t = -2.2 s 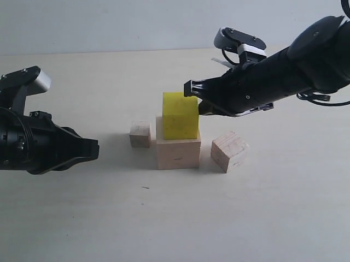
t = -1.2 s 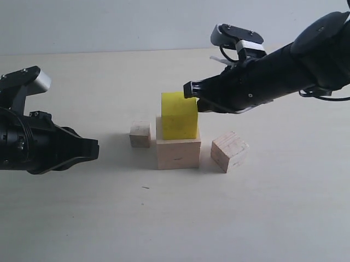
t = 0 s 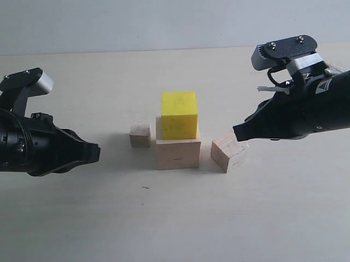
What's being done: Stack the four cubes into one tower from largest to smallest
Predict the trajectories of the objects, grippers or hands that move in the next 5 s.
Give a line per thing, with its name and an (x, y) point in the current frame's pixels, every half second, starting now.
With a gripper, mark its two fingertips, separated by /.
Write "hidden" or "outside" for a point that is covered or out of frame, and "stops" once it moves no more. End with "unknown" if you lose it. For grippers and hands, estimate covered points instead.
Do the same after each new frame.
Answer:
medium wooden cube: (230, 152) (230, 152) (230, 152) (230, 150) (227, 132) (209, 98) (190, 71) (177, 70) (183, 80) (182, 87) (180, 87)
robot's left gripper: (99, 154)/(99, 154) (101, 160)/(102, 160) (102, 161)/(102, 161) stops
robot's right gripper: (247, 126)/(250, 125) (227, 140)/(264, 126) (221, 157)/(254, 141) (227, 159)/(250, 147) (224, 139)/(251, 133) (226, 60)/(263, 63) (170, 63)/(210, 65) (155, 61)/(194, 64) (164, 74)/(201, 76) (162, 84)/(198, 85) (161, 84)/(197, 85)

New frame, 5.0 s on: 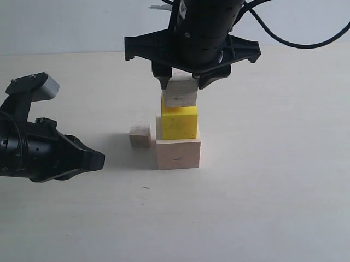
medium wooden cube: (180, 87) (179, 89) (182, 86) (181, 85) (182, 85) (181, 85) (179, 85) (180, 80) (181, 73) (181, 85) (183, 86)
robot's left gripper: (104, 162)/(104, 162) (104, 162)/(104, 162) (104, 162)/(104, 162) (104, 162)/(104, 162) (104, 162)/(104, 162) (104, 163)/(105, 163) (106, 168)/(106, 168) (106, 169)/(107, 169) stops
robot's right gripper: (161, 84)/(197, 85) (158, 87)/(194, 87) (164, 83)/(201, 83) (160, 83)/(196, 83) (155, 84)/(192, 83) (161, 84)/(198, 82) (158, 85)/(194, 84) (160, 68)/(198, 67) (159, 78)/(196, 77) (160, 84)/(198, 84) (165, 82)/(202, 83)

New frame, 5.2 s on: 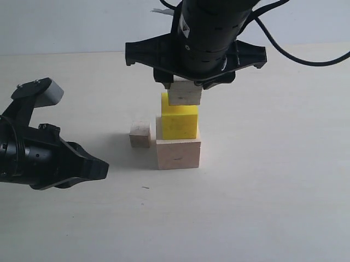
medium wooden cube: (184, 86) (178, 91) stops
robot's left gripper: (107, 171)/(108, 171) (108, 172)/(108, 172) (108, 172)/(108, 172) (108, 172)/(108, 172) (107, 171)/(108, 172) (107, 171)/(108, 171) (107, 171)/(108, 171) (104, 167)/(105, 167) (95, 150)/(95, 150) (98, 127)/(98, 127) (90, 125)/(104, 162)
robot's right gripper: (164, 84)/(201, 86) (157, 89)/(194, 90) (161, 88)/(197, 89) (161, 92)/(197, 92) (160, 92)/(196, 92) (152, 99)/(200, 100) (151, 78)/(203, 82) outside (295, 0)/(295, 0) outside outside

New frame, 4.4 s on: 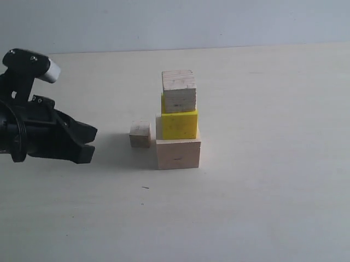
robot's left gripper: (95, 135)/(95, 135) (91, 129)/(105, 155) (95, 119)/(103, 161) (105, 109)/(114, 151) (103, 103)/(114, 144) (101, 78)/(106, 113) (119, 111)/(119, 141) (124, 107)/(125, 136) (126, 114)/(130, 140) (127, 109)/(133, 135) (132, 103)/(134, 132)

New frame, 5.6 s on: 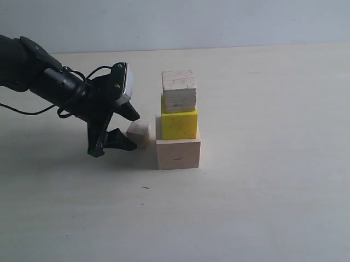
small wooden cube: (139, 135) (139, 135) (139, 135) (139, 135) (139, 135) (139, 136) (139, 136) (139, 139) (129, 127) (113, 72) (124, 31)
robot's left gripper: (138, 123)/(135, 151) (139, 122)/(137, 151) (143, 112)/(140, 140) (143, 117)/(140, 146) (144, 118)/(140, 147) (144, 129)/(140, 156) (143, 126)/(139, 154) (139, 129)/(135, 148) (132, 125)/(126, 145) (105, 59)/(110, 79) outside/(112, 12)

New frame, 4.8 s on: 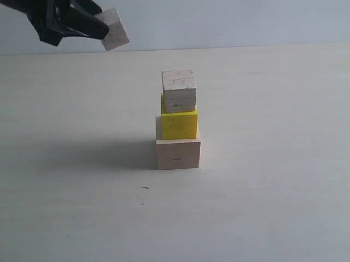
small wooden cube: (112, 29) (142, 34) (174, 31) (180, 45) (186, 59) (184, 62) (180, 63) (178, 63) (178, 64) (177, 67) (179, 64)
robot's left gripper: (102, 14)/(109, 33) outside/(139, 16) (166, 16)/(171, 34) (166, 38)/(172, 55) (177, 46)/(181, 64) (178, 47)/(181, 67) (174, 47)/(177, 67) (174, 47)/(177, 67) (174, 47)/(177, 67) (174, 53)/(177, 72) (174, 48)/(177, 68)

